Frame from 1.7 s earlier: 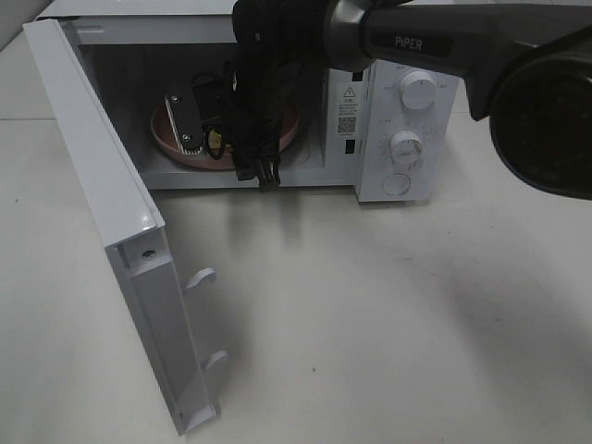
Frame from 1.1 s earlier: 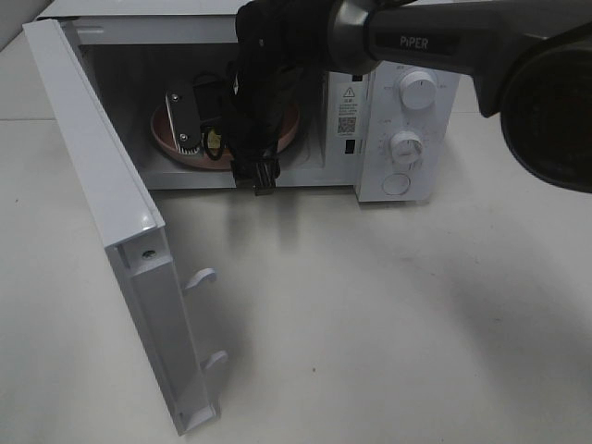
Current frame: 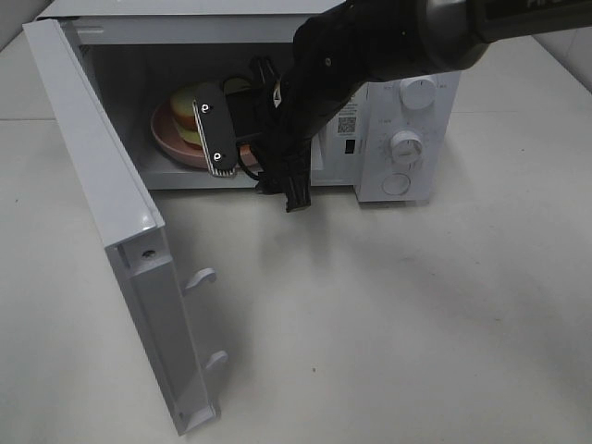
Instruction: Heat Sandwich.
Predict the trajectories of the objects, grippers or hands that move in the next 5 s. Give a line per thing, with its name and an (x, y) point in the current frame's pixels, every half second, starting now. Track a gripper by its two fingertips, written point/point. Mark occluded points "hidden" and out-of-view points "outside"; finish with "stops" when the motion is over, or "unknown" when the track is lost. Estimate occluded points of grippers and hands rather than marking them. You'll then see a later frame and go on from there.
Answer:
right gripper: (259, 109)/(264, 181) (289, 121)/(290, 195) (320, 134)/(317, 208) (356, 146)/(348, 223) (427, 168)/(409, 247) (516, 205)/(489, 287) (568, 231)/(535, 315) outside outside outside outside

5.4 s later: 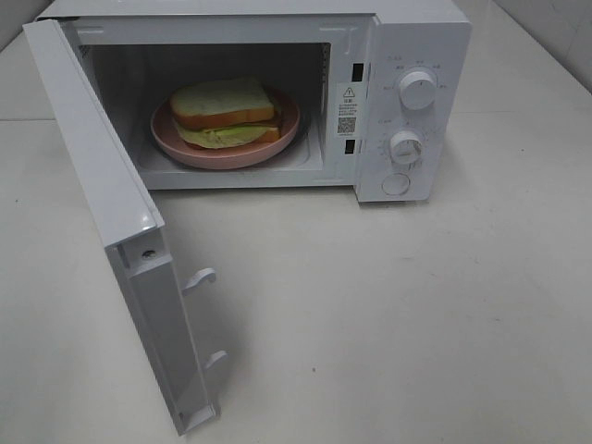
white microwave door: (117, 213) (117, 213) (117, 213) (117, 213) (117, 213) (117, 213) (117, 213) (117, 213) (124, 211) (162, 186) (206, 149)
left gripper: outside outside outside outside outside outside outside outside outside (104, 141)/(107, 151) (171, 124)/(174, 133)

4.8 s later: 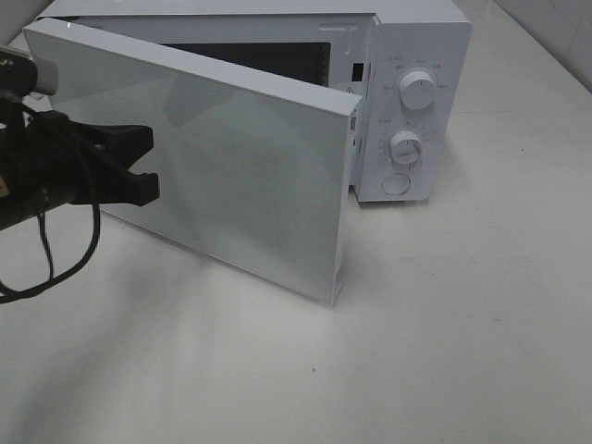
white microwave door: (204, 155) (209, 139) (214, 123) (215, 119) (215, 119) (215, 116) stops
left gripper: (148, 131)/(151, 141) (206, 112)/(209, 120) (263, 93)/(267, 100) (307, 86)/(311, 93) (338, 90)/(342, 97) (357, 87)/(361, 93) (362, 84)/(367, 89) (363, 84)/(367, 89) (358, 81)/(363, 86) (344, 95)/(349, 100) (329, 128)/(336, 133)

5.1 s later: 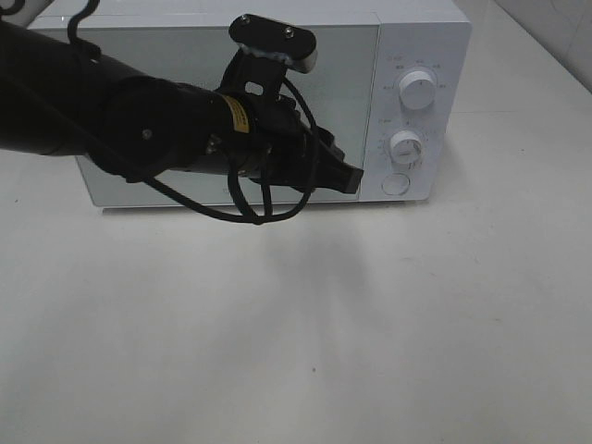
left gripper: (327, 135)/(333, 141) (302, 190)/(315, 197) (209, 206)/(225, 214) (87, 121)/(103, 127) outside outside outside outside outside outside outside

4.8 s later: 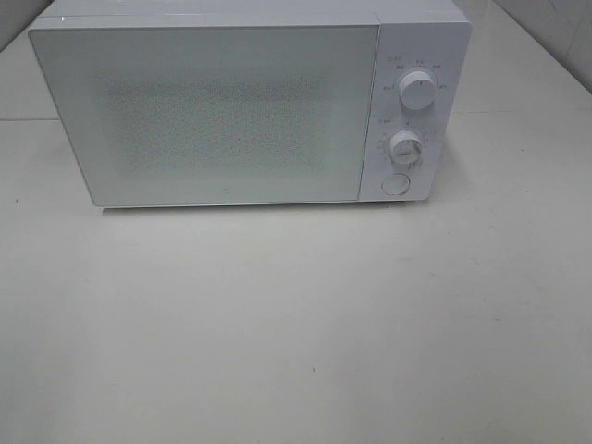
right gripper: outside outside outside outside outside outside (565, 122)/(584, 112) (524, 137)/(555, 133) (484, 153)/(525, 155) (434, 165)/(487, 167) (395, 162)/(450, 162)

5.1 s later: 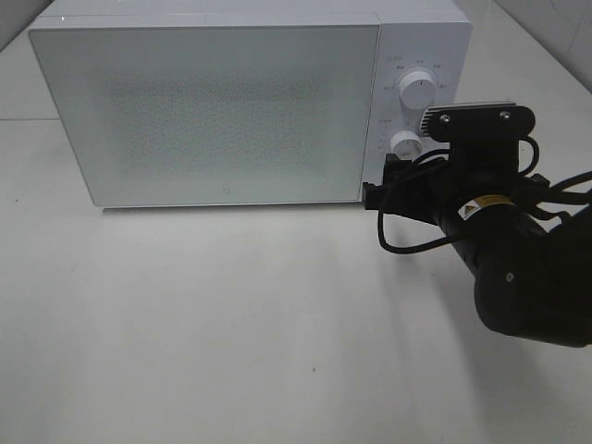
right gripper: (388, 161)/(444, 161) (373, 149)/(431, 150) (373, 147)/(429, 147) (389, 146)/(419, 147) (389, 146)/(419, 147) (390, 144)/(419, 150) (393, 138)/(416, 156) (401, 134)/(410, 161) (409, 134)/(401, 161) (413, 136)/(397, 159) (413, 136)/(397, 159)

